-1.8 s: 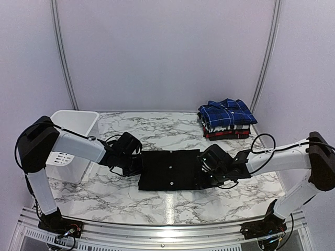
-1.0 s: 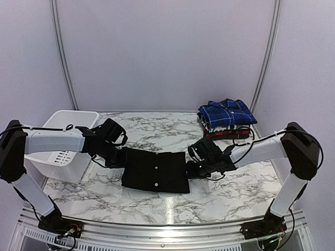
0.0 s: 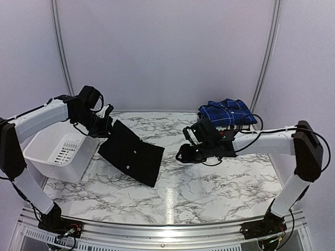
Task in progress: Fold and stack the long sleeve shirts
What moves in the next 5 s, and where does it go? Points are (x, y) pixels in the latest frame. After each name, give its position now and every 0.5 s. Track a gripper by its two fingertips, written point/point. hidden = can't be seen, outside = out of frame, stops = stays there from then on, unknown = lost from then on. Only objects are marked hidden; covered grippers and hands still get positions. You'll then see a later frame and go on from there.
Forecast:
black button-up shirt: (131, 155) (189, 163) (192, 171) (194, 175) (192, 174) (178, 160) (173, 168) stops
robot's left gripper: (116, 136)/(116, 136) (203, 157)/(214, 156) (170, 147)/(186, 146) (170, 165)/(183, 168) (176, 168)/(184, 171) (163, 159)/(165, 159) (148, 156)/(166, 159) (135, 165)/(149, 165) (140, 165)/(152, 165) stops
robot's right gripper: (176, 157)/(183, 158) (214, 126)/(224, 128) (218, 159)/(229, 160) (214, 177)/(225, 179) (214, 177)/(219, 177) (195, 154)/(195, 154) (203, 157)/(212, 156) (200, 162)/(209, 161) (199, 166)/(205, 166) (198, 164)/(203, 164) (200, 162)/(200, 162)

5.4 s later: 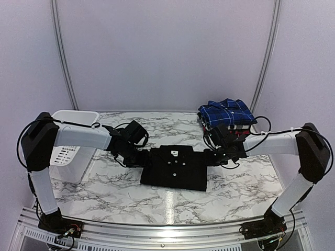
black button-up shirt: (175, 168) (179, 169) (180, 169) (170, 170) (148, 171) (136, 172) stops
stack of folded plaid shirts: (226, 119) (226, 119) (226, 119) (226, 119) (226, 119) (226, 119) (226, 119) (226, 119) (227, 119) (227, 119) (227, 126)
robot's left gripper: (140, 166)/(152, 166) (142, 170)/(152, 170) (145, 181)/(151, 180) (140, 183)/(140, 183) (108, 190)/(108, 190) (94, 187)/(112, 185) (105, 158)/(127, 157) (112, 147)/(134, 148) (113, 144)/(135, 145) (115, 145)/(137, 147) (119, 149)/(139, 150)
robot's right gripper: (206, 161)/(206, 161) (206, 167)/(211, 167) (206, 162)/(213, 162) (204, 157)/(213, 157) (204, 154)/(214, 154) (204, 149)/(218, 149) (204, 143)/(217, 143) (209, 142)/(218, 142) (209, 138)/(216, 138) (214, 137)/(214, 137) (223, 147)/(223, 147)

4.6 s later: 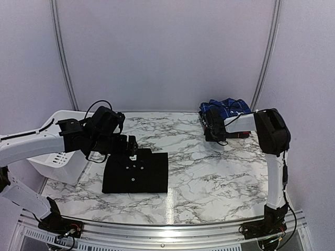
black button-up shirt: (136, 172) (136, 172) (136, 172) (136, 172) (136, 172) (136, 172) (139, 171) (146, 170) (146, 169) stops
stack of folded plaid shirts: (227, 119) (227, 129) (218, 144) (217, 147) stops
robot's left gripper: (116, 146)/(137, 147) (119, 149)/(140, 150) (117, 154)/(138, 155) (106, 159)/(127, 159) (98, 161)/(118, 160) (97, 161)/(117, 160) (98, 162)/(118, 161) (106, 170)/(121, 169) (111, 174)/(123, 173) (121, 171)/(126, 171) (123, 170)/(123, 170)
robot's right gripper: (215, 138)/(215, 138) (221, 151)/(221, 151) (201, 170)/(201, 170) (181, 174)/(192, 175) (157, 167)/(170, 167) (161, 169)/(172, 168) (166, 167)/(167, 167) (172, 164)/(176, 163) (169, 165)/(176, 164) (170, 165)/(171, 165) (167, 162)/(167, 162)

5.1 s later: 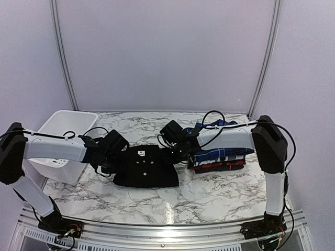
black button-up shirt: (146, 167) (145, 153) (165, 131) (202, 121) (220, 127) (222, 133) (222, 136) stops
robot's left gripper: (123, 168)/(123, 168) (121, 155)/(121, 155) (136, 125)/(136, 125) (181, 121)/(181, 121) (203, 127)/(203, 127) (204, 128)/(205, 128) (191, 143)/(200, 140) (179, 138)/(188, 135) (163, 134)/(176, 131) (119, 130)/(140, 122) (110, 129)/(130, 121)
robot's right gripper: (166, 161)/(166, 161) (162, 146)/(162, 146) (174, 117)/(174, 117) (218, 106)/(218, 106) (239, 114)/(239, 114) (243, 118)/(244, 118) (239, 120)/(249, 120) (225, 139)/(236, 139) (214, 135)/(231, 134) (159, 144)/(180, 139) (154, 158)/(173, 154)

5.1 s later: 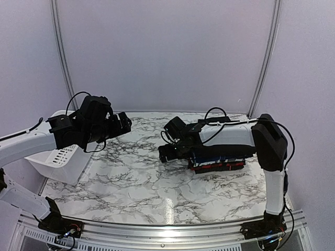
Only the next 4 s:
black button-up shirt: (220, 138) (231, 134) (245, 131) (250, 130) stops
stack of folded plaid shirts: (217, 147) (228, 145) (242, 140) (247, 138) stops
robot's left gripper: (110, 130)/(131, 122) (112, 132)/(132, 124) (113, 133)/(133, 124) (114, 134)/(133, 125) (113, 135)/(133, 127) (113, 130)/(134, 125) (105, 130)/(127, 129) (99, 126)/(121, 125) (99, 126)/(121, 125)
robot's right gripper: (161, 158)/(179, 155) (177, 157)/(195, 156) (200, 146)/(217, 148) (204, 139)/(221, 141) (202, 134)/(218, 136) (200, 122)/(219, 123) (225, 116)/(243, 117) (225, 120)/(244, 120) (223, 120)/(241, 120)

